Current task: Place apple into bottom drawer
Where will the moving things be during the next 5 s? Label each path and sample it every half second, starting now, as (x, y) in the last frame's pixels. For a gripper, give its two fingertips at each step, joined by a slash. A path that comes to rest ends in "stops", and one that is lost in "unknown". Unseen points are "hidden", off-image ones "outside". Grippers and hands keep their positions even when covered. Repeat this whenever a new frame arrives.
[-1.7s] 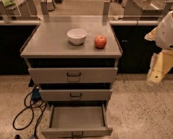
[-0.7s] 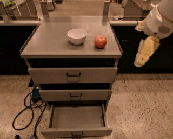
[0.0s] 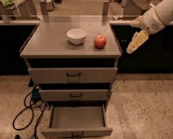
robot gripper: (128, 51)/(130, 24) (125, 50)/(125, 27) (124, 48)/(125, 26) (122, 47)/(127, 24) (112, 45)/(122, 26) (99, 43)/(111, 29) (96, 43)/(107, 30) (95, 44)/(107, 31) (94, 47)/(104, 33) (94, 45)/(102, 34) (94, 43)/(100, 36)

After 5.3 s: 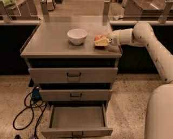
red apple: (101, 41) (101, 41) (102, 41) (103, 42) (105, 43) (110, 45) (114, 45) (121, 49) (122, 51) (123, 56) (121, 64)
robot gripper: (95, 43)/(100, 36) (95, 43)/(100, 36) (96, 44)/(101, 36) (97, 45)/(102, 37) (99, 46)/(104, 38) (103, 48)/(109, 40) (107, 49)/(113, 40) (113, 53)/(120, 44) (114, 55)/(121, 45) (113, 60)/(122, 50) (112, 68)/(122, 57)

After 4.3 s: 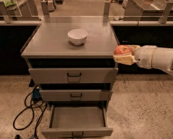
red apple: (123, 53) (122, 61) (121, 69) (116, 82) (104, 110) (94, 132) (91, 138) (92, 131) (92, 125) (91, 119) (91, 112)
robot gripper: (114, 58)/(122, 47) (113, 66)/(122, 54) (112, 73)/(122, 62) (108, 87)/(118, 75) (97, 115)/(106, 104) (88, 136)/(96, 127) (86, 138)/(94, 133) (86, 134)/(94, 126) (85, 128)/(94, 120) (85, 121)/(94, 114) (85, 115)/(94, 108)

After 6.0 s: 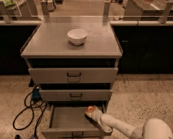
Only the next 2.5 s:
red apple: (91, 110) (90, 111) (86, 114) stops
robot gripper: (86, 112)/(94, 106) (85, 113)/(93, 107) (82, 116)/(90, 110) stops

